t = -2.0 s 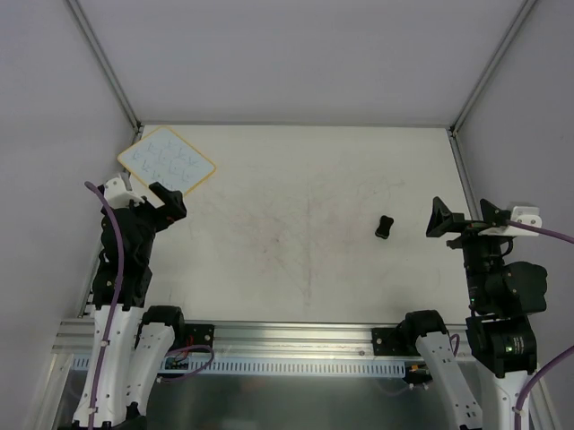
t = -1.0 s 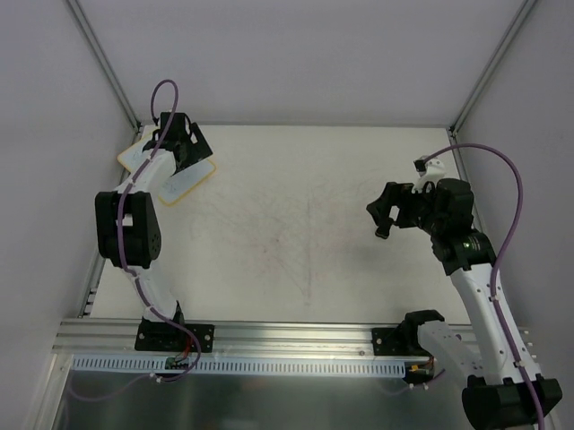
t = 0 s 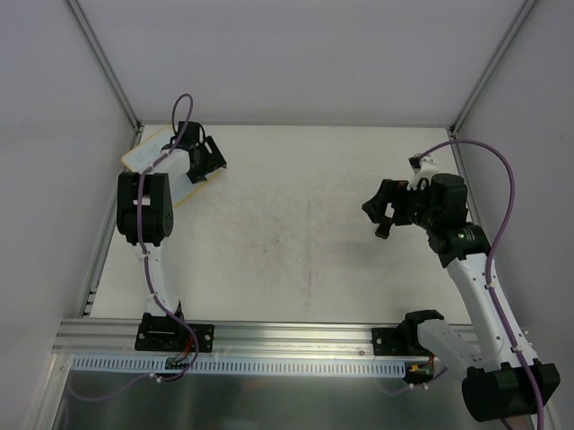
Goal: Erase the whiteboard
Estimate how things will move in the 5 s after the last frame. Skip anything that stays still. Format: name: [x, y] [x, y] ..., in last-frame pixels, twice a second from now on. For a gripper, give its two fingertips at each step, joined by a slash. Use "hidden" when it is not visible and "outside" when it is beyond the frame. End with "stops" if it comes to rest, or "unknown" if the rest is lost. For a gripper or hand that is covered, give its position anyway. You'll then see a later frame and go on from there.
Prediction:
yellow-framed whiteboard: [170, 165] [247, 202] [270, 219] [271, 220] [272, 221] [282, 229] [297, 241] stops
small black eraser: [384, 227] [384, 227] [384, 227] [384, 227] [384, 227] [384, 227] [384, 227] [384, 227] [381, 226] [361, 225] [305, 221]
robot's left gripper: [207, 178]/[226, 167] [288, 213]/[309, 207] [303, 206]/[330, 204] [229, 167]/[254, 170] [229, 185]/[242, 186] [238, 212]/[245, 211] [241, 225]/[256, 222] [245, 211]/[259, 209] [249, 213]/[261, 210] [257, 216]/[259, 216] [257, 216]/[258, 216]
robot's right gripper: [364, 205]/[392, 204] [362, 203]/[390, 201] [374, 199]/[404, 202] [377, 208]/[406, 218] [375, 209]/[404, 219] [375, 209]/[404, 220] [384, 213]/[410, 224] [380, 218]/[399, 228] [385, 221]/[390, 224] [362, 216]/[368, 217] [301, 213]/[306, 212]

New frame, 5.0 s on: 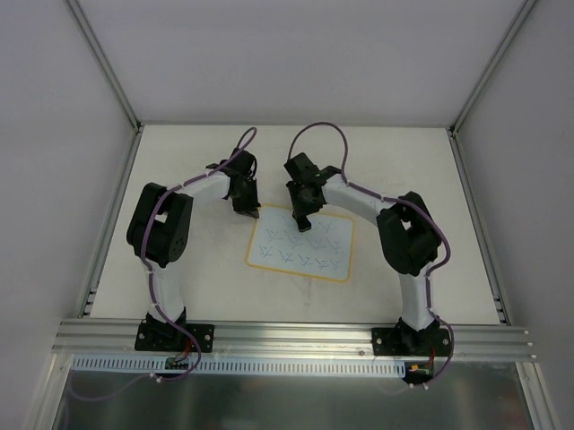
yellow-framed whiteboard: [300, 243] [300, 243] [303, 244] [303, 241] [302, 237] [303, 239] [304, 240] [307, 240] [305, 236] [303, 232] [302, 230]
small black eraser: [301, 220] [290, 222] [321, 232] [312, 225] [292, 214] [294, 218] [299, 224] [313, 226] [320, 221] [327, 216] [315, 216]
robot's right gripper: [299, 214]/[304, 213] [287, 218]/[292, 216] [320, 226]/[325, 226] [324, 222]/[329, 221] [288, 211]/[293, 209] [280, 212]/[284, 210] [280, 225]/[284, 222] [315, 221]/[320, 220] [343, 224]/[348, 225] [331, 213]/[337, 214] [310, 209]/[315, 208]

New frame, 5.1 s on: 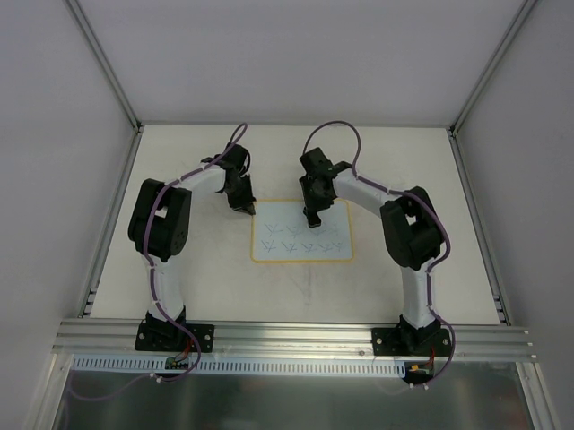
yellow-framed whiteboard: [301, 230] [300, 233] [301, 233] [304, 231] [310, 227] [307, 227] [304, 227] [301, 226] [289, 226] [282, 226] [280, 227]
small black eraser: [312, 217] [313, 232] [286, 236] [285, 232] [315, 229] [322, 230] [318, 231] [315, 231] [303, 232] [296, 233] [294, 233]
robot's left gripper: [253, 213]/[255, 212] [250, 214]/[260, 211] [254, 214]/[255, 214] [254, 214]/[255, 214] [256, 215]/[257, 215] [251, 214]/[255, 213] [250, 211]/[267, 208] [284, 207]/[304, 207] [287, 215]/[307, 217] [282, 225]/[301, 228] [286, 229]/[301, 232]
robot's right gripper: [309, 212]/[314, 211] [310, 226]/[315, 225] [282, 231]/[286, 228] [272, 227]/[277, 224] [325, 224]/[330, 224] [315, 226]/[322, 225] [335, 215]/[352, 218] [347, 229]/[357, 232] [335, 233]/[339, 234] [329, 237]/[331, 237] [327, 237]/[330, 238]

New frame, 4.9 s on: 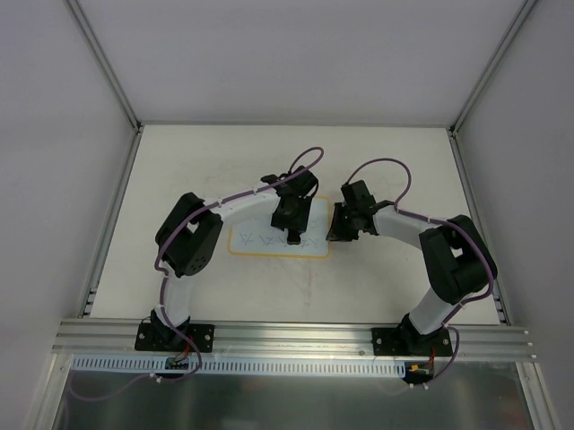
small black eraser: [294, 233] [291, 232] [283, 230] [271, 226] [260, 223] [241, 217] [280, 219] [276, 224] [232, 230] [258, 226] [272, 231]
robot's left gripper: [285, 229]/[300, 231] [289, 231]/[296, 232] [289, 230]/[294, 232] [287, 230]/[293, 231] [259, 222]/[265, 222] [237, 216]/[243, 216] [286, 220]/[292, 222] [267, 223]/[273, 224] [229, 231]/[235, 230] [262, 226]/[268, 226] [268, 230]/[274, 231]
robot's right gripper: [327, 237]/[330, 238] [327, 237]/[330, 238] [327, 227]/[330, 227] stops

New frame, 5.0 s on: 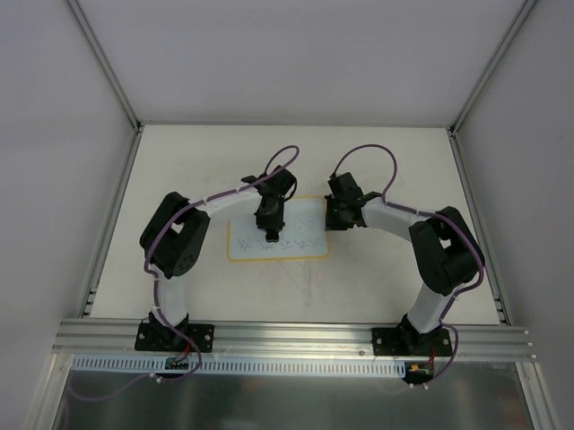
yellow-framed whiteboard: [278, 228] [277, 229] [275, 229] [278, 228] [281, 230] [270, 232] [268, 232] [268, 232] [270, 231] [276, 233] [265, 236]
small black eraser: [272, 231] [237, 237] [233, 245] [255, 239] [278, 238] [236, 238] [228, 239] [225, 242] [235, 242] [273, 246] [238, 251]
robot's left gripper: [270, 229]/[276, 229] [234, 235]/[241, 234] [231, 243]/[237, 243] [255, 240]/[261, 240] [280, 238]/[286, 238] [235, 238]/[241, 237] [227, 238]/[233, 237] [221, 241]/[227, 240] [236, 243]/[242, 243] [274, 246]/[280, 246] [238, 250]/[244, 249]
robot's right gripper: [327, 228]/[327, 228] [326, 230]/[326, 230] [325, 231]/[325, 231] [327, 230]/[327, 230] [329, 229]/[329, 229] [320, 234]/[320, 234] [319, 235]/[319, 235] [318, 235]/[318, 235] [320, 234]/[320, 234] [325, 231]/[325, 231] [316, 235]/[316, 235]

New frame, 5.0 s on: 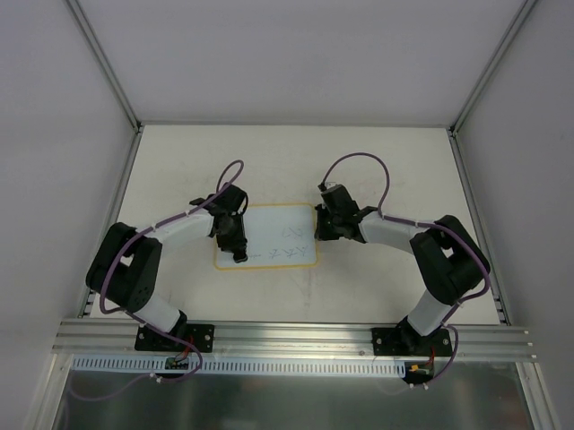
small black eraser: [238, 251] [228, 252] [253, 250] [267, 249] [246, 250] [226, 251] [229, 249] [254, 245] [252, 248] [225, 254] [214, 256]
robot's left gripper: [238, 250]/[244, 249] [225, 252]/[231, 250] [249, 249]/[255, 249] [278, 248]/[284, 248] [222, 249]/[228, 247] [215, 251]/[221, 249] [226, 248]/[232, 247] [254, 246]/[260, 246] [262, 246]/[268, 245] [220, 254]/[226, 252] [212, 255]/[218, 254]

